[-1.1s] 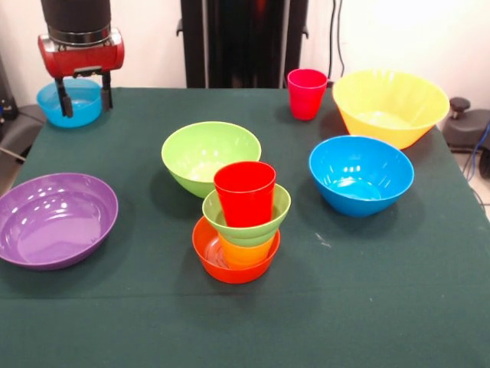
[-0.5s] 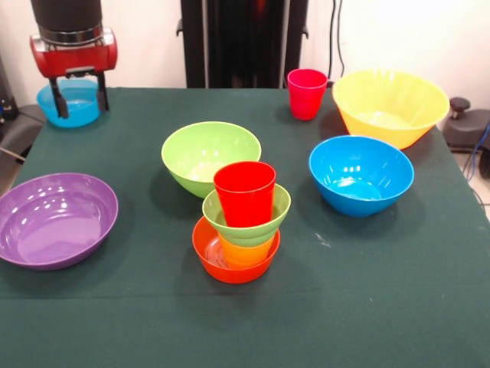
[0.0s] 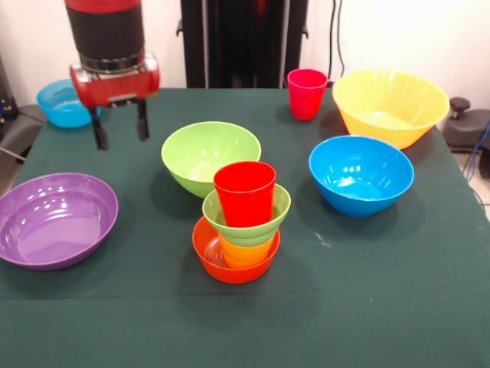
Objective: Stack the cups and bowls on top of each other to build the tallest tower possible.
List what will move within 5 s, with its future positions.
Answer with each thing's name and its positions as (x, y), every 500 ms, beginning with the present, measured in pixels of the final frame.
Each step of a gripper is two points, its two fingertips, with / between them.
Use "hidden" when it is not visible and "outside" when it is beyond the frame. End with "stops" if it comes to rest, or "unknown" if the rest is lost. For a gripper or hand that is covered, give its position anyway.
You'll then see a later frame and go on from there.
gripper: (144, 141)/(115, 147) (177, 190)/(148, 198) (176, 243)/(146, 251) (152, 280)/(122, 287) (147, 288)/(116, 296) (148, 287)/(117, 295) (148, 283)/(117, 291) (140, 278)/(107, 285) (107, 248)/(70, 254) (63, 198)/(20, 201) (57, 181)/(16, 182)

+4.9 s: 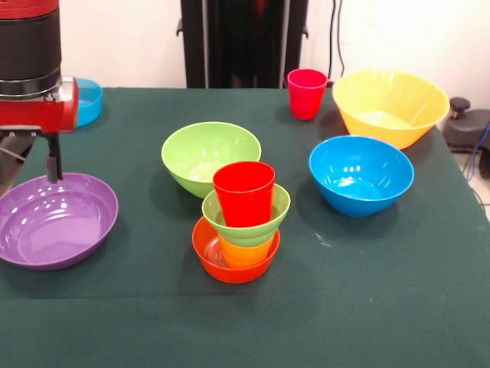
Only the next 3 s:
purple shallow bowl: (52, 222) (52, 222) (52, 222) (52, 222) (54, 222) (63, 222) (71, 222)
gripper: (54, 181)/(13, 183) (66, 189)/(27, 191) (63, 206)/(26, 207) (74, 224)/(39, 225) (97, 225)/(65, 228) (118, 222)/(88, 225) (124, 220)/(95, 224)

